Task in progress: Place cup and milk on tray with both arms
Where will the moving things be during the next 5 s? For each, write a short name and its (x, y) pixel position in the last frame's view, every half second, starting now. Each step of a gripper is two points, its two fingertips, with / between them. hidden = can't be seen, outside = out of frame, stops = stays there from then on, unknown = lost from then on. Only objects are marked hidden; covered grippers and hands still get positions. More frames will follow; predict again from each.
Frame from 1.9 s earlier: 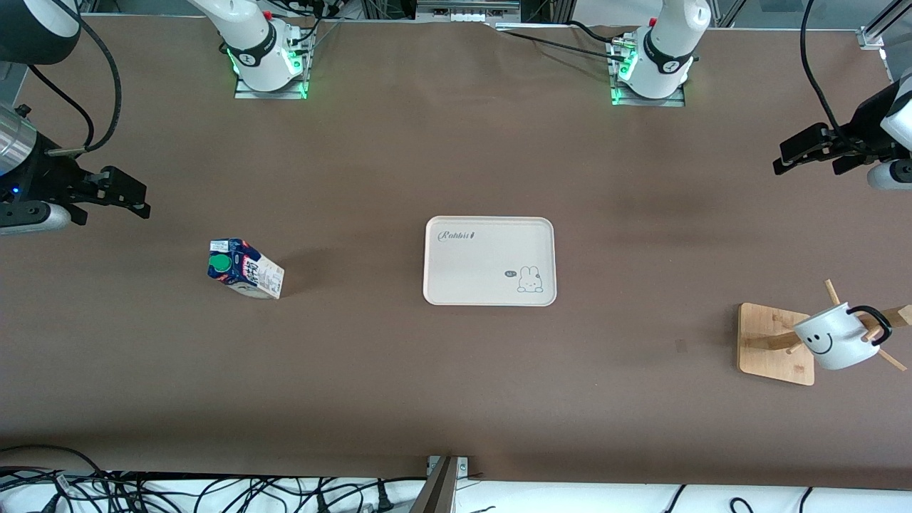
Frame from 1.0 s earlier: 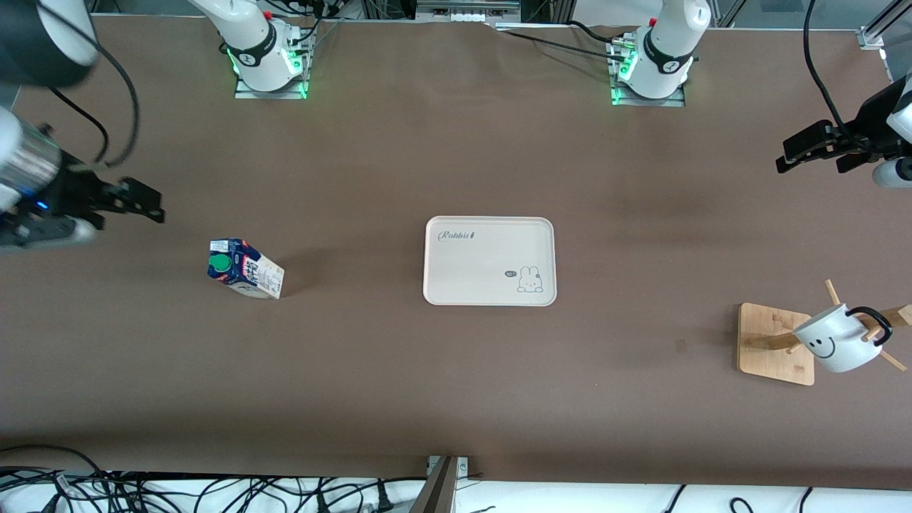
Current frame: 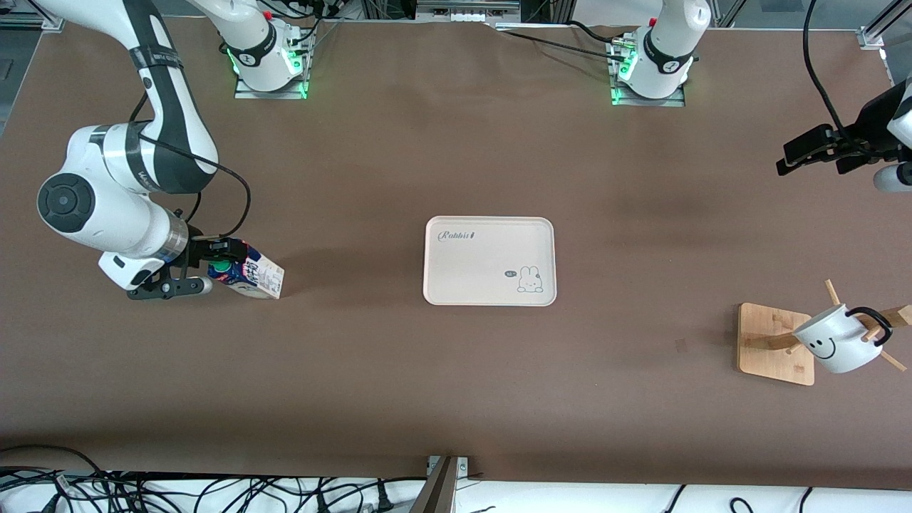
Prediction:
blue and white milk carton: (247, 269) (244, 269) (296, 265) (390, 252) (444, 244) stops
robot's left gripper: (779, 170)/(833, 169) (765, 182)/(818, 181) (730, 230)/(780, 230) (730, 281)/(779, 280) (759, 291)/(806, 287) (750, 289)/(794, 284) (770, 311)/(815, 305) (762, 309)/(803, 302) (761, 316)/(801, 308) (783, 330)/(822, 320) (785, 335)/(824, 324)
robot's right gripper: (199, 262)/(241, 257) (220, 260)/(240, 259) (274, 251)/(291, 251) (405, 218)/(422, 218) (429, 228)/(445, 229) (423, 232)/(452, 234) (355, 238)/(402, 245) (187, 218)/(238, 220) (127, 169)/(179, 169) (109, 171)/(165, 172) (116, 181)/(171, 182)

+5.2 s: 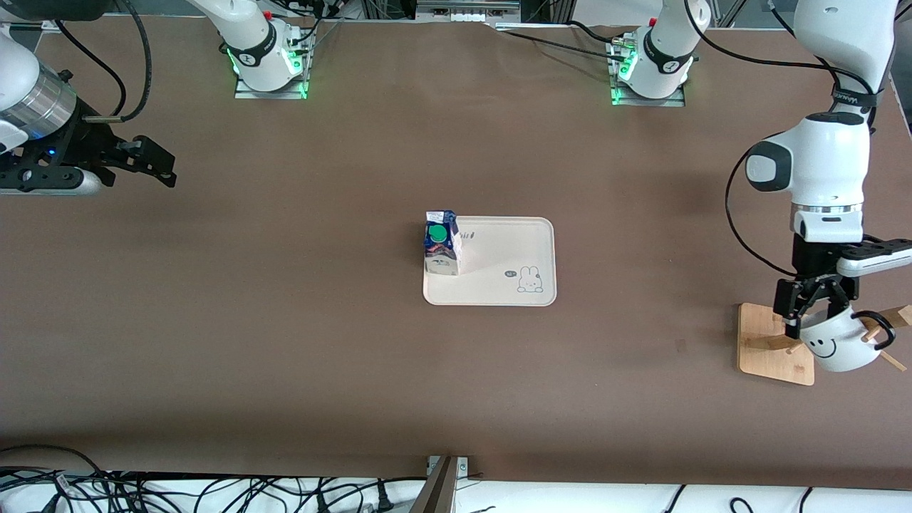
white smiley mug: (844, 339) (845, 336) (855, 344) (865, 352) (846, 357) (823, 362) (750, 348) (695, 320) (668, 293) (642, 266) (608, 242)
robot's left gripper: (795, 339)/(834, 328) (815, 346)/(854, 334) (815, 347)/(851, 336) (822, 348)/(828, 346) (812, 349)/(815, 348) (779, 352)/(782, 351) (714, 332)/(716, 332) (668, 297)/(671, 297) (635, 266)/(638, 266) (631, 239)/(634, 240) (606, 205)/(609, 206)

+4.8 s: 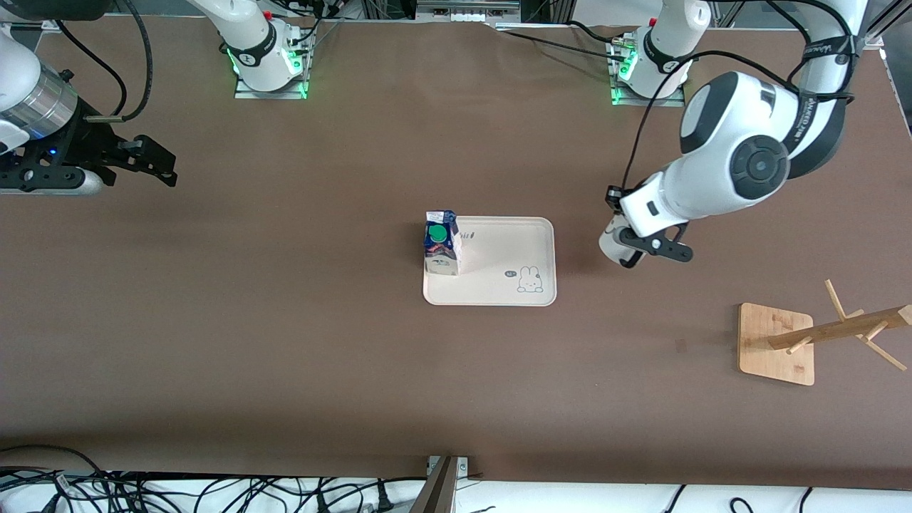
white smiley mug: (621, 244) (587, 239) (559, 247) hidden hidden hidden hidden hidden hidden (534, 251) (534, 251)
robot's left gripper: (616, 210)/(619, 211) (583, 209)/(586, 210) (557, 218)/(560, 219) (544, 223)/(547, 224) (526, 213)/(528, 214) (528, 221)/(530, 223) (526, 227)/(529, 229) (513, 225)/(539, 239) (520, 212)/(556, 232) (604, 191)/(648, 208) (681, 207)/(729, 213)

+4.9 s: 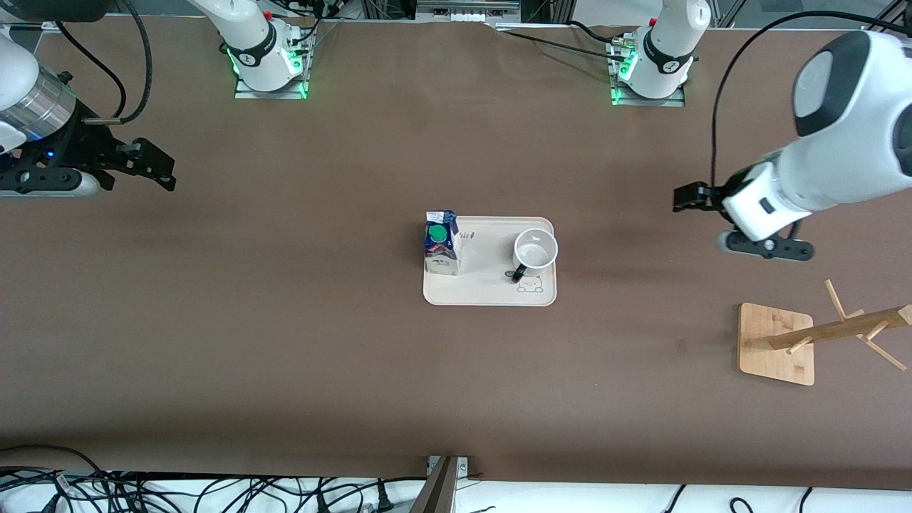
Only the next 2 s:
robot's left gripper: (676, 207)/(724, 214) (693, 188)/(742, 194) (741, 188)/(795, 189) (777, 207)/(830, 199) (807, 197)/(864, 193)

